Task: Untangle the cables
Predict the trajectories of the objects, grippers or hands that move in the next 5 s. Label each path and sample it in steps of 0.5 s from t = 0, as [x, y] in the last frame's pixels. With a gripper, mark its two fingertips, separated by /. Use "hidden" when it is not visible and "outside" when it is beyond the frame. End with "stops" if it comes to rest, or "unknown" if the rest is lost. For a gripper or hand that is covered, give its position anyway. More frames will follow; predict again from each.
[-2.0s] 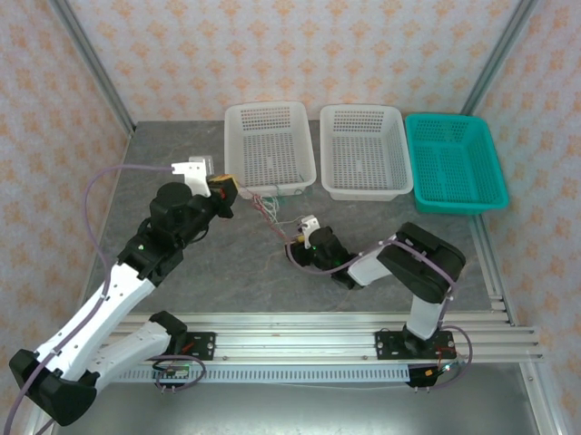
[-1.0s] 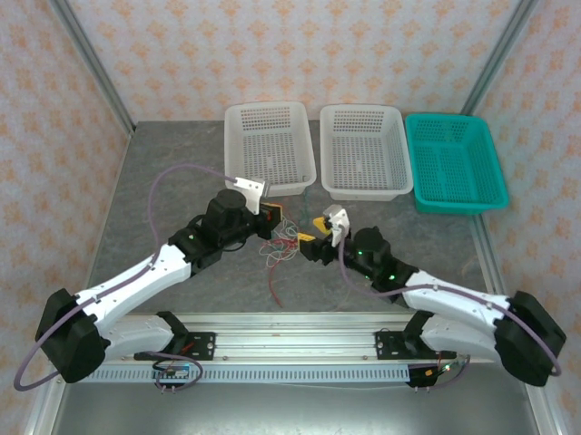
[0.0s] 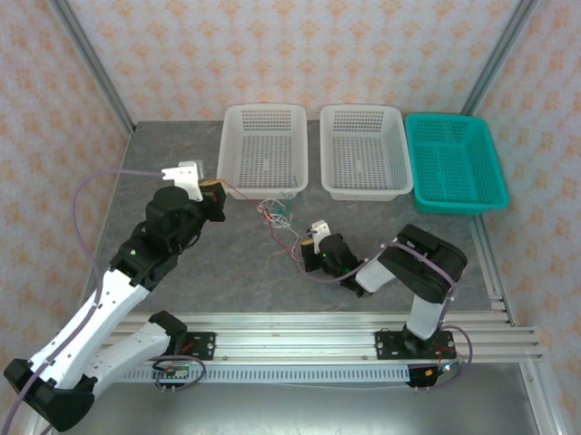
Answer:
white perforated basket: [263, 150] [260, 151] [260, 151] [260, 151] [260, 151] [260, 151] [271, 158] [278, 162] stops
red cable: [250, 201] [251, 246] [247, 248] [240, 243] [234, 237] [233, 232] [222, 224] [232, 192] [264, 146] [276, 134] [276, 145]
red cable: [278, 236] [281, 264] [277, 270] [277, 264] [276, 259] [293, 242] [331, 230] [340, 227] [324, 227] stops
white cable: [275, 214] [271, 243] [275, 247] [277, 246] [279, 245] [307, 241] [339, 232] [339, 227] [325, 227] stops
white cable: [280, 220] [278, 247] [281, 252] [283, 251] [285, 250] [321, 249] [358, 253] [357, 253] [341, 250] stops
white cable: [290, 237] [295, 266] [290, 270] [288, 270] [285, 271] [328, 260] [361, 266] [349, 270] [326, 260] [317, 256] [318, 256]
green cable: [285, 208] [282, 227] [285, 227] [288, 224] [290, 221] [311, 222] [346, 228] [352, 230] [338, 230] stops
robot's left gripper: [220, 182]/[220, 182] [242, 217]/[243, 217] [230, 225]/[230, 225] [220, 225]/[220, 225] [202, 229]/[202, 228] [196, 229]/[196, 229] [182, 228]/[182, 228] [180, 195]/[180, 195] [216, 136]/[217, 136] [271, 121]/[271, 121] [256, 140]/[283, 139]
robot's right gripper: [304, 244]/[305, 243] [299, 242]/[317, 233] [252, 242]/[272, 239] [263, 250]/[266, 249] [284, 252]/[285, 252] [337, 243]/[337, 244] [388, 251]/[388, 252] [362, 252]/[363, 252] [354, 237]/[354, 238] [355, 247]/[356, 248] [357, 247]/[358, 247]

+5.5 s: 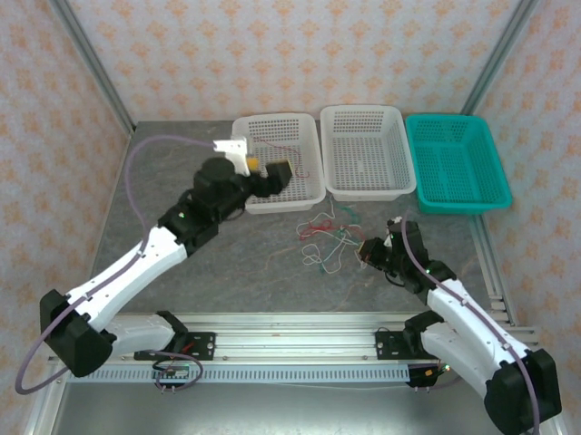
red cable: [323, 231] [334, 234] [345, 236] [351, 237] [342, 230] [309, 229] [283, 228] [272, 223] [277, 224] [282, 225] [284, 224]
white cable: [322, 226] [329, 233] [336, 240] [340, 245] [356, 245] [363, 248] [333, 251] [295, 255] [304, 261] [313, 268] [313, 270]
white cable: [338, 248] [341, 252] [343, 255] [345, 257] [370, 256] [386, 256] [385, 255] [383, 255] [378, 264] [374, 273] [373, 275]
white cable: [319, 256] [320, 259] [322, 261] [323, 262] [354, 265] [377, 270] [375, 270] [371, 269] [369, 275] [367, 282] [367, 283]
green cable: [340, 233] [345, 241] [349, 248] [352, 253] [378, 244] [395, 240] [396, 239] [397, 236] [392, 242] [388, 248] [387, 249]
robot's left gripper: [257, 160]/[286, 160] [294, 226]/[307, 225] [308, 227]/[321, 226] [315, 228]/[322, 227] [322, 219]/[323, 219] [278, 211]/[278, 211] [213, 202]/[213, 202] [240, 209]/[240, 209] [247, 209]/[247, 209] [247, 204]/[248, 204] [248, 205]/[249, 205]
robot's right gripper: [363, 248]/[364, 248] [372, 266]/[373, 266] [376, 265]/[376, 265] [375, 264]/[376, 265] [401, 259]/[402, 260] [422, 258]/[423, 260] [424, 260]/[425, 261] [387, 236]/[404, 254] [354, 221]/[371, 222] [324, 247]/[337, 243] [313, 248]/[324, 236]

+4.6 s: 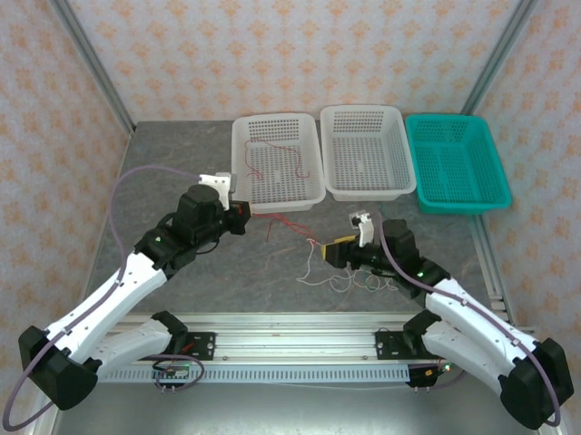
red cable: [283, 225] [283, 224] [277, 223] [269, 215] [260, 210] [282, 197] [324, 177] [367, 157] [324, 155] [290, 155] [285, 162]
white cable: [315, 269] [310, 271] [325, 270] [338, 252] [358, 239] [365, 240] [361, 245] [357, 249] stops
white cable: [373, 275] [373, 275] [373, 273] [375, 271] [377, 267] [379, 264] stops
robot's left gripper: [248, 204]/[248, 204] [248, 205]/[249, 205] [244, 204]/[245, 204] [228, 205]/[228, 205] [209, 203]/[209, 203] [228, 192]/[228, 192] [285, 166]/[286, 166] [327, 128]/[328, 128] [253, 94]/[254, 94] [248, 142]/[259, 142] [232, 130]/[251, 130]
robot's right gripper: [323, 247]/[335, 242] [313, 247]/[321, 238] [315, 241]/[315, 241] [327, 219]/[328, 219] [386, 220]/[387, 220] [374, 232]/[389, 241] [375, 168]/[402, 184] [425, 187]/[450, 209] [406, 190]/[432, 210] [399, 194]/[425, 214] [365, 220]/[387, 231]

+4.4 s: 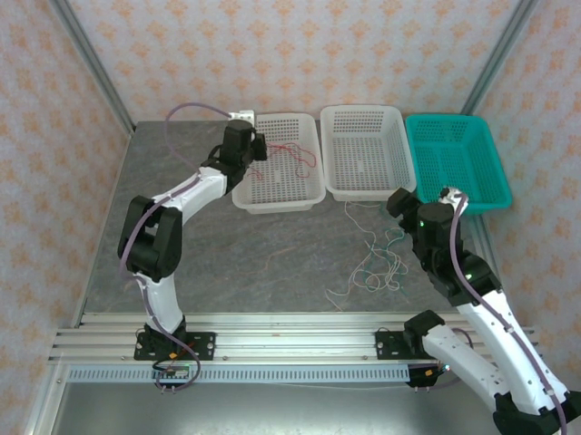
red cable: [290, 153] [286, 161] [281, 168] [278, 174] stops
white cable: [357, 249] [357, 249] [357, 249] [357, 249] [357, 249] [339, 237] [321, 235] [322, 217] [328, 195] [344, 175] [368, 158]
robot's left gripper: [255, 136]/[256, 136] [221, 123]/[240, 121] [318, 233]/[332, 245] [336, 277]/[348, 295] [339, 293]/[339, 293] [329, 247]/[329, 247] [312, 239]/[312, 240] [307, 239]/[307, 239] [291, 236]/[302, 245] [273, 220]/[299, 244] [258, 217]/[287, 237]
robot's right gripper: [402, 193]/[427, 212] [371, 213]/[392, 225] [366, 229]/[387, 239] [386, 229]/[404, 243] [387, 228]/[405, 243] [371, 212]/[390, 215] [327, 245]/[345, 222] [317, 224]/[320, 220] [339, 172]/[340, 172] [387, 106]/[387, 107] [375, 124]/[383, 127]

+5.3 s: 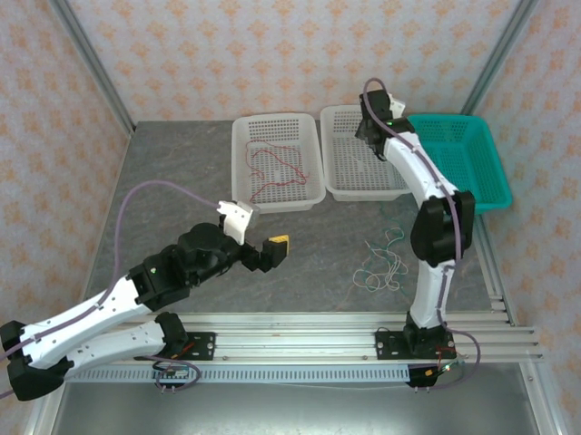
white cable: [382, 262] [382, 262] [382, 262] [382, 262] [382, 262] [382, 263] [380, 267] [372, 268] [369, 268] [364, 268] [357, 257]
white cable: [377, 280] [377, 280] [377, 280] [377, 280] [377, 280] [377, 280] [376, 280] [374, 279] [370, 277] [367, 275] [368, 265]
green cable: [387, 249] [387, 249] [387, 249] [387, 249] [387, 249] [386, 250] [384, 254] [379, 256] [378, 256] [377, 255] [372, 252]
robot's left gripper: [257, 217]/[287, 236] [279, 219]/[308, 235] [284, 217]/[314, 233] [279, 215]/[309, 231] [277, 219]/[307, 234] [273, 218]/[303, 232] [275, 220]/[305, 234] [276, 221]/[306, 235] [275, 221]/[305, 235] [275, 221]/[305, 235] [285, 223]/[314, 238]
robot's right gripper: [370, 130]/[390, 138] [398, 190]/[418, 203] [394, 268]/[405, 275] [387, 276]/[393, 280] [381, 263]/[389, 269] [384, 248]/[389, 251] [372, 251]/[381, 254] [365, 252]/[375, 254] [366, 251]/[371, 251] [365, 252]/[365, 252] [382, 221]/[382, 222]

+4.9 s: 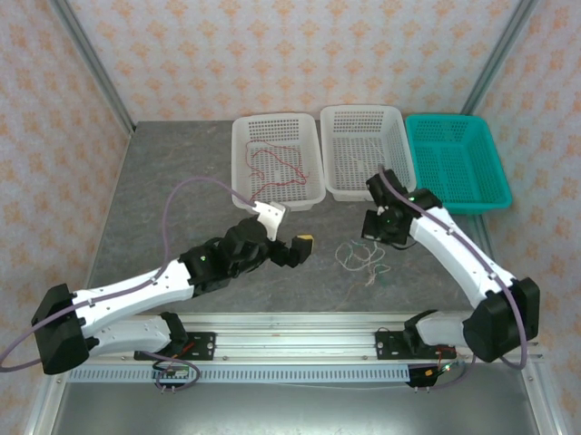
white cable: [358, 256] [349, 264] [345, 263] [346, 223] [353, 191] [350, 176] [329, 156] [334, 188] [335, 208] [342, 207] [359, 203]
white cable: [369, 264] [363, 273] [361, 274] [363, 269] [361, 267] [355, 267] [345, 267] [345, 267] [354, 268] stops
green cable: [373, 251] [364, 257] [360, 258] [360, 254] [352, 248] [338, 243] [325, 241] [323, 239] [330, 246] [330, 249] [319, 251]
robot's left gripper: [280, 222]/[310, 237] [300, 220]/[328, 236] [312, 224]/[339, 239] [325, 221]/[348, 240] [338, 207]/[345, 209] [333, 175]/[333, 175] [329, 152]/[329, 152] [313, 155]/[327, 157] [295, 210]/[324, 215] [334, 217]/[345, 216] [324, 223]/[324, 223]
robot's right gripper: [376, 236]/[376, 236] [362, 246]/[362, 246] [355, 255]/[355, 255] [349, 181]/[349, 181] [361, 143]/[362, 143] [390, 171]/[401, 180] [332, 215]/[349, 215] [320, 188]/[320, 188] [327, 184]/[327, 184] [325, 182]/[325, 182] [360, 172]/[360, 172]

